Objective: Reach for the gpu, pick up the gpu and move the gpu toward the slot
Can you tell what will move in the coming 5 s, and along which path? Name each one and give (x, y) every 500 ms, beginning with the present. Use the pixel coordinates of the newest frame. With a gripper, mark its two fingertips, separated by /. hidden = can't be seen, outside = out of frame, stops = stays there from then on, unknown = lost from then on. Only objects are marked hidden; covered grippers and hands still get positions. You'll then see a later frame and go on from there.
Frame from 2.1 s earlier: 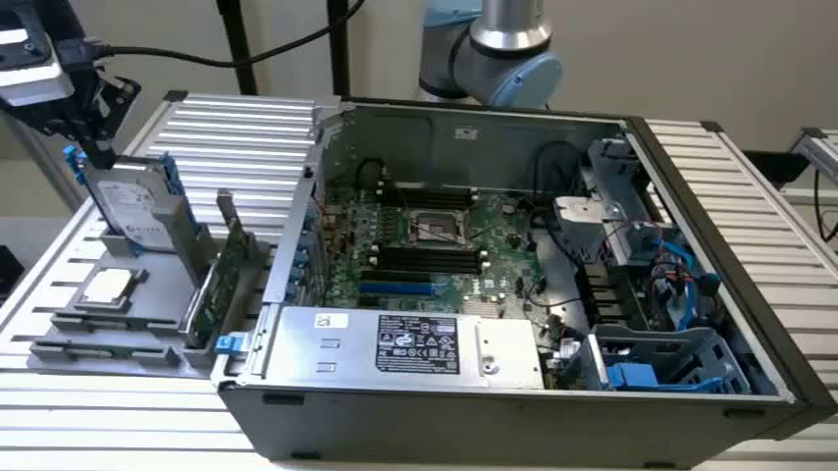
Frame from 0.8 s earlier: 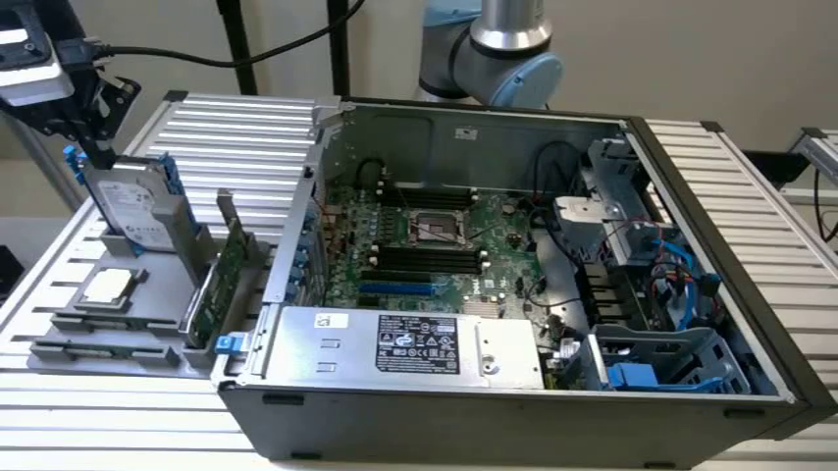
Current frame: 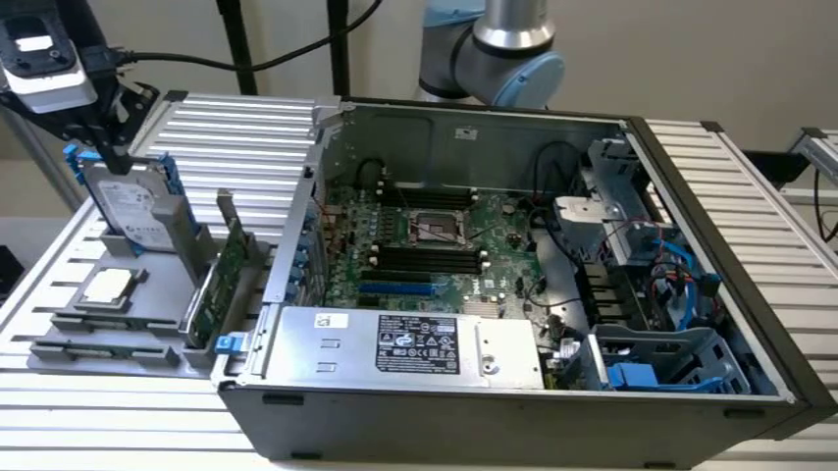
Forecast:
black two-finger gripper: (115, 173)/(124, 171) (121, 180)/(130, 179) (127, 188)/(136, 186) (137, 195)/(146, 193) (147, 202)/(157, 199) (157, 209)/(167, 206) (168, 216)/(178, 213) (173, 220)/(185, 217) (172, 220)/(187, 217) (170, 220)/(189, 217) (163, 219)/(194, 218)

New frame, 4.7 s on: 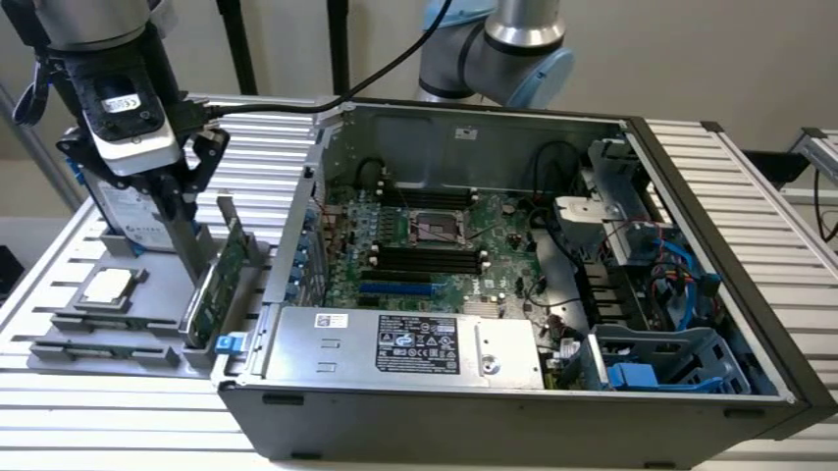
black two-finger gripper: (169, 220)/(190, 217) (160, 219)/(197, 219) (156, 222)/(200, 224) (156, 229)/(200, 230) (159, 235)/(203, 236) (163, 240)/(205, 242) (166, 246)/(209, 248) (170, 252)/(212, 253) (174, 258)/(215, 259) (177, 263)/(218, 264) (180, 269)/(221, 268)

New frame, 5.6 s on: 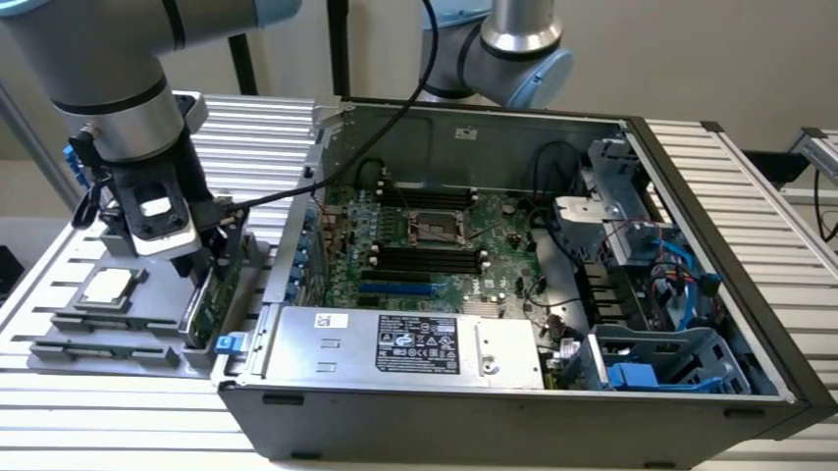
black two-finger gripper: (183, 275)/(224, 273) (185, 277)/(225, 275) (186, 279)/(226, 276) (188, 281)/(226, 278) (191, 282)/(226, 278) (194, 283)/(226, 279) stops

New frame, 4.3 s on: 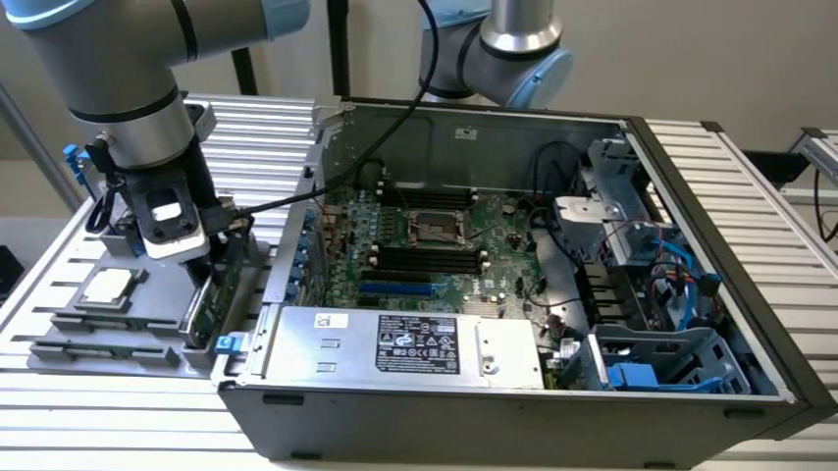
green graphics card: (217, 283) (216, 283) (214, 283) (212, 283) (211, 281) (210, 280) (209, 277) (206, 272) (200, 262) (194, 250) (190, 236)
black two-finger gripper: (199, 285)/(220, 281) (198, 285)/(218, 281) (197, 284)/(216, 281) (196, 284)/(215, 281) (195, 283)/(214, 280) (195, 281)/(214, 278) (194, 279)/(213, 276) (191, 271)/(210, 268) (184, 259)/(204, 256) (178, 246)/(199, 243) (175, 231)/(196, 228)

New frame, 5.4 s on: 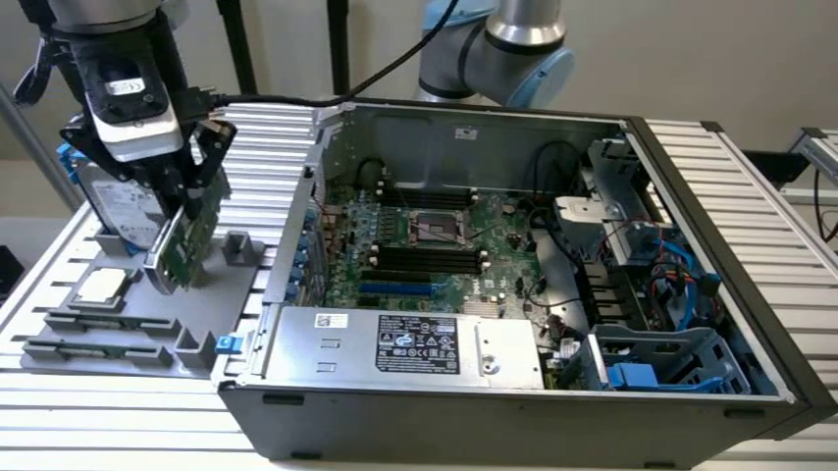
green graphics card: (187, 225) (193, 211) (204, 196) (220, 181) (242, 171) (266, 165) (291, 165) (317, 165) (345, 167) (374, 168) (402, 170)
black two-finger gripper: (173, 218)/(194, 216) (178, 201)/(199, 199) (189, 181)/(211, 180) (206, 160)/(229, 160) (229, 148)/(254, 149) (255, 141)/(279, 143) (283, 141)/(307, 143) (311, 141)/(335, 144) (339, 143)/(363, 144) (368, 144)/(390, 145) (395, 145)/(418, 147)

